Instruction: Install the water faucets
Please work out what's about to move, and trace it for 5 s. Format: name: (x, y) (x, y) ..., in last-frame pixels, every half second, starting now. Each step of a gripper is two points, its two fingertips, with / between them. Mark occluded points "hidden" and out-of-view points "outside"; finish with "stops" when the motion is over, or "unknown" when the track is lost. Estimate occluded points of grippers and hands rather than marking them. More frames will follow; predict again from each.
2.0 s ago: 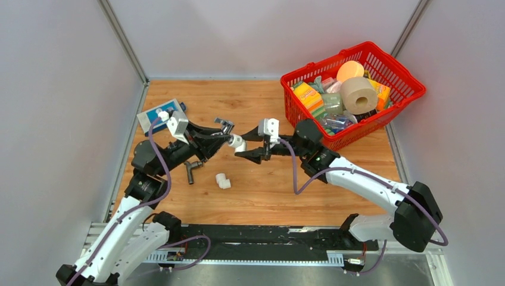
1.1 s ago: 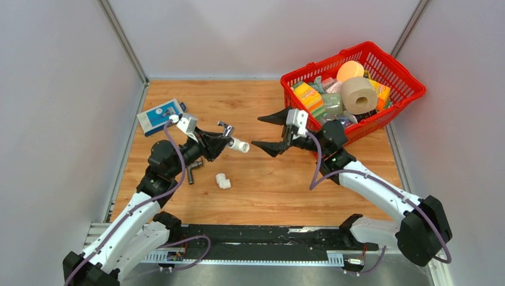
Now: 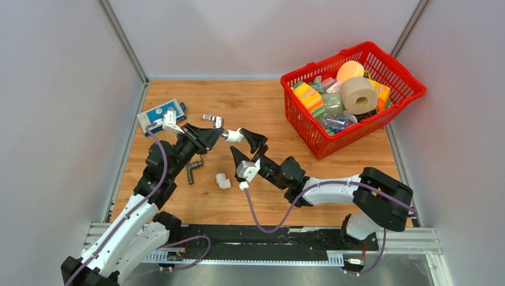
robot's right gripper: (231, 146)/(241, 130) (232, 140)/(237, 130) (234, 143)/(237, 131) (241, 146)/(244, 128) (245, 142)/(254, 120) (235, 157)/(240, 135) (232, 149)/(237, 134) (233, 142)/(235, 134) (233, 148)/(234, 140) (239, 140)/(246, 122) (238, 141)/(246, 122)

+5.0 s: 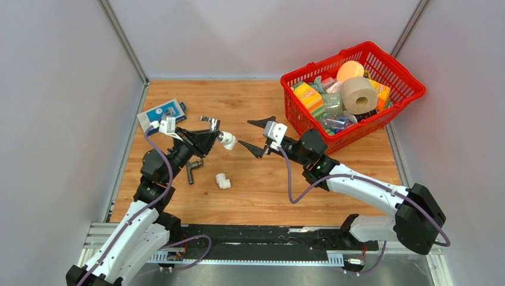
robot's right gripper: (238, 141)/(247, 122) (236, 145)/(243, 126) (232, 147)/(239, 128) (229, 151)/(235, 133) (229, 150)/(235, 132) (229, 149)/(235, 131) (225, 153)/(231, 134) (226, 144)/(229, 136) (228, 144)/(231, 133) (233, 146)/(236, 129) (232, 151)/(236, 130)

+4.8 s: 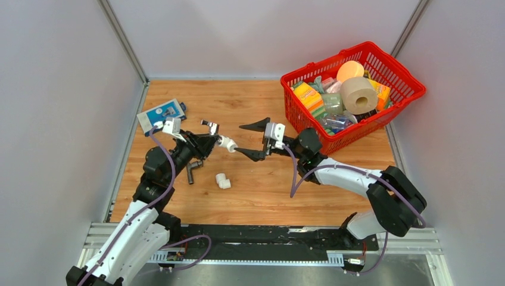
robot's left gripper: (214, 134)/(218, 135) (217, 135)/(220, 134) (216, 132)/(219, 131) (217, 133)/(220, 132) (218, 132)/(222, 133) (214, 134)/(218, 138) (213, 139)/(217, 139) (216, 140)/(219, 139) (218, 138)/(221, 138) (226, 136)/(229, 140) (217, 131)/(220, 133)
robot's right gripper: (234, 147)/(239, 126) (231, 151)/(237, 131) (234, 151)/(241, 129) (232, 156)/(236, 138) (232, 146)/(233, 139) (233, 143)/(235, 132) (229, 159)/(234, 140) (226, 157)/(232, 140) (227, 152)/(230, 141) (235, 152)/(235, 141) (234, 156)/(239, 137)

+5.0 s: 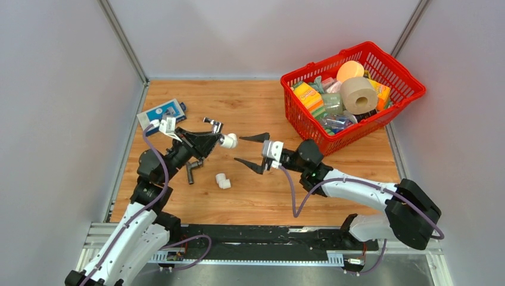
robot's left gripper: (217, 132)/(220, 133) (220, 133)/(222, 133) (223, 130)/(225, 132) (225, 132)/(227, 137) (216, 133)/(219, 134) (217, 137)/(220, 136) (217, 135)/(219, 134) (215, 136)/(218, 134) (215, 133)/(218, 133) (216, 135)/(220, 139) (219, 139)/(222, 144)
robot's right gripper: (234, 157)/(239, 138) (227, 152)/(234, 135) (229, 147)/(232, 139) (232, 150)/(232, 144) (235, 149)/(241, 131) (226, 163)/(232, 143) (225, 161)/(231, 143) (224, 150)/(228, 143) (222, 151)/(228, 140) (222, 153)/(224, 140) (223, 153)/(223, 141)

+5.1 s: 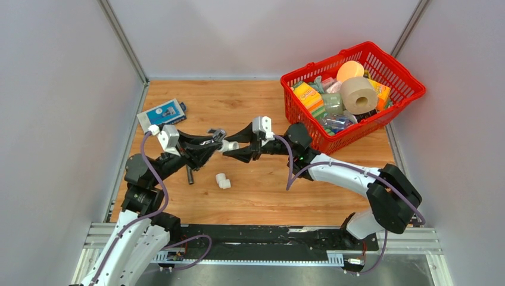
robot's left gripper: (218, 138)/(222, 143) (216, 131)/(220, 132) (214, 135)/(217, 134) (212, 136)/(215, 135) (216, 136)/(218, 135) (222, 133)/(225, 136) (222, 135)/(226, 140) (209, 135)/(213, 134) stops
robot's right gripper: (223, 151)/(224, 140) (230, 143)/(238, 123) (227, 158)/(235, 140) (225, 150)/(229, 139) (226, 146)/(230, 139) (229, 150)/(231, 140) (238, 154)/(240, 135) (228, 163)/(236, 142) (216, 163)/(224, 145) (217, 153)/(225, 139) (220, 152)/(226, 142)

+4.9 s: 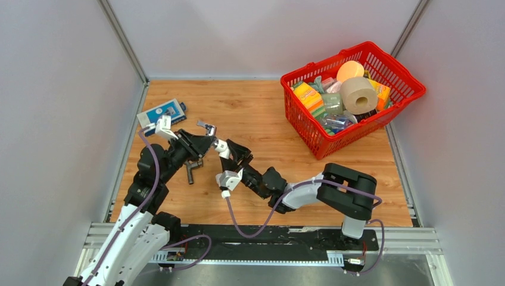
chrome faucet: (209, 135) (213, 134) (217, 138) (218, 141) (216, 140) (214, 138) (214, 137) (216, 137) stops
white elbow pipe fitting: (223, 149) (226, 147) (230, 148) (234, 147) (232, 145) (230, 144) (228, 145) (229, 145) (229, 144) (230, 143) (233, 142)
robot's left gripper: (211, 137)/(214, 136) (216, 134)/(220, 136) (220, 136)/(223, 141) (222, 142)/(225, 147) (216, 140)/(219, 139) (218, 141)/(221, 140) (219, 140)/(222, 139) (221, 135)/(224, 137) (215, 136)/(219, 139) (219, 135)/(221, 135) (222, 132)/(224, 133)
robot's right gripper: (219, 151)/(226, 142) (220, 157)/(225, 144) (225, 157)/(226, 145) (234, 139)/(240, 123) (235, 162)/(244, 141) (227, 159)/(235, 140) (222, 149)/(225, 140) (222, 147)/(223, 137) (233, 154)/(236, 134) (228, 157)/(234, 136) (226, 146)/(230, 136)

